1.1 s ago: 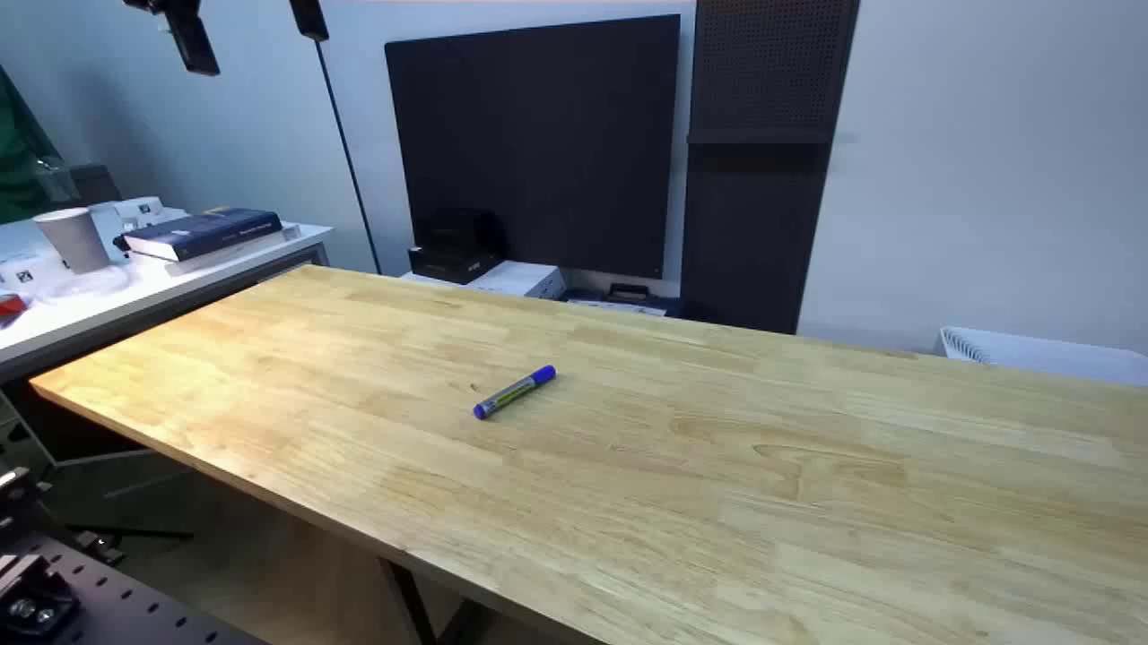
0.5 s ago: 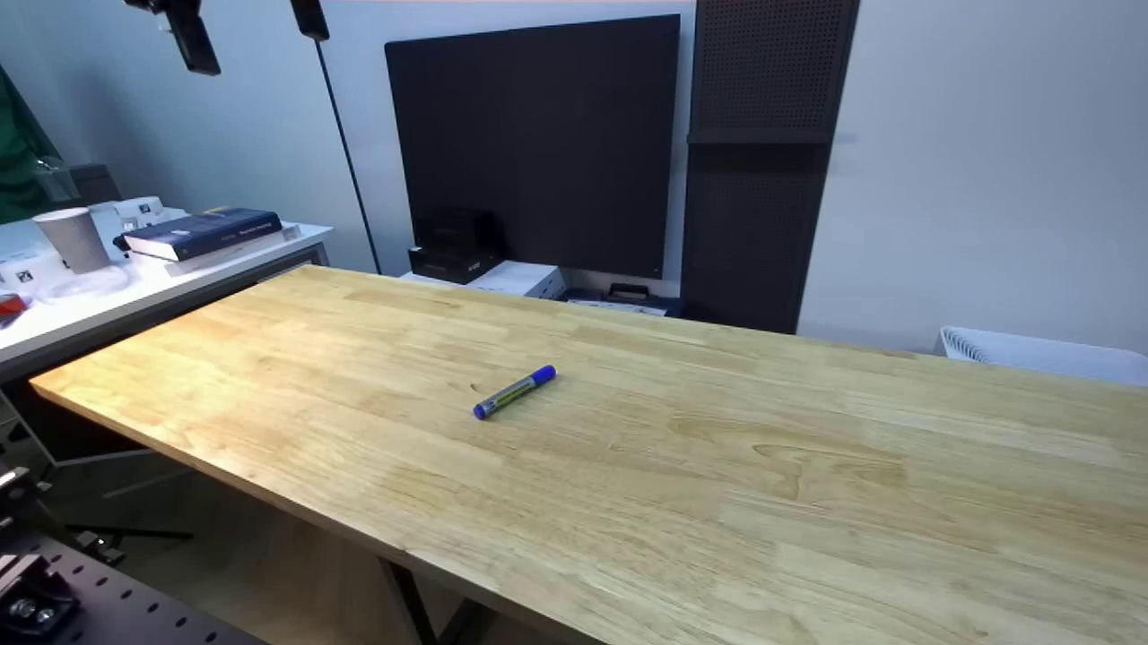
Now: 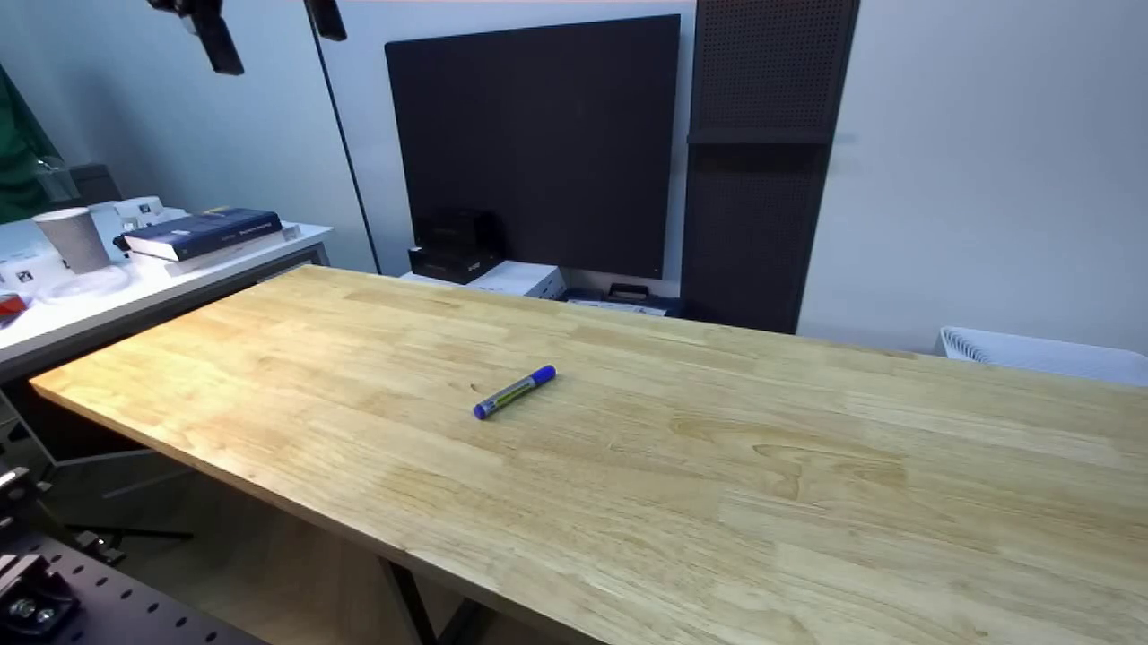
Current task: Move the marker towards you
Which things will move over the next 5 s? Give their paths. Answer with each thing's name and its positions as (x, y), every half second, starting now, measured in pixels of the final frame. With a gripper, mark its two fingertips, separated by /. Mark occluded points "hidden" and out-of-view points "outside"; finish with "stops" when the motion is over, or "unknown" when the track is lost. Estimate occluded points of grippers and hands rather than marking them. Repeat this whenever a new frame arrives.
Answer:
blue marker: (515, 392) (515, 392) (515, 392) (515, 392) (515, 392) (515, 392) (519, 395) (524, 398) (526, 389) (516, 360) (518, 374)
gripper: (333, 35)/(236, 67) (481, 128)/(405, 141) (563, 284)/(497, 276) (569, 298)/(509, 289) (520, 331)/(485, 310) (498, 385)/(473, 358) (517, 422)/(492, 391) (523, 419)/(509, 402) (521, 404)/(514, 397) (515, 365)/(504, 361) (527, 380)/(511, 380)

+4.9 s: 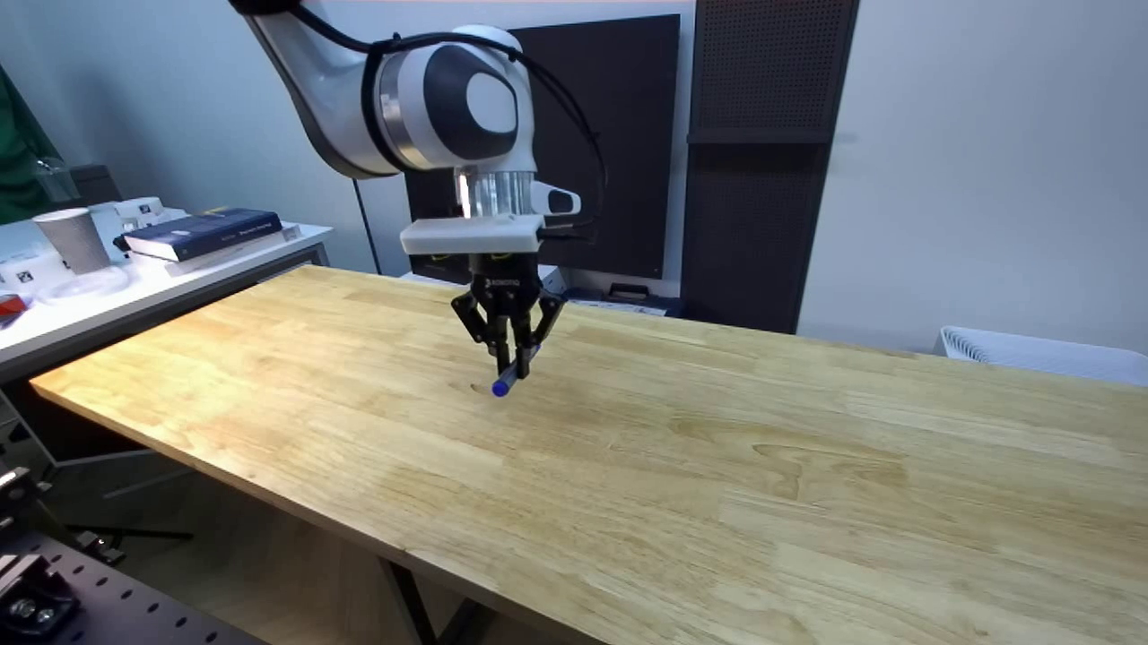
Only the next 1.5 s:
blue marker: (515, 369) (538, 405) (539, 431) (520, 435)
gripper: (523, 376)/(508, 376) (550, 411)/(533, 414) (579, 416)/(534, 431) (597, 375)/(529, 398)

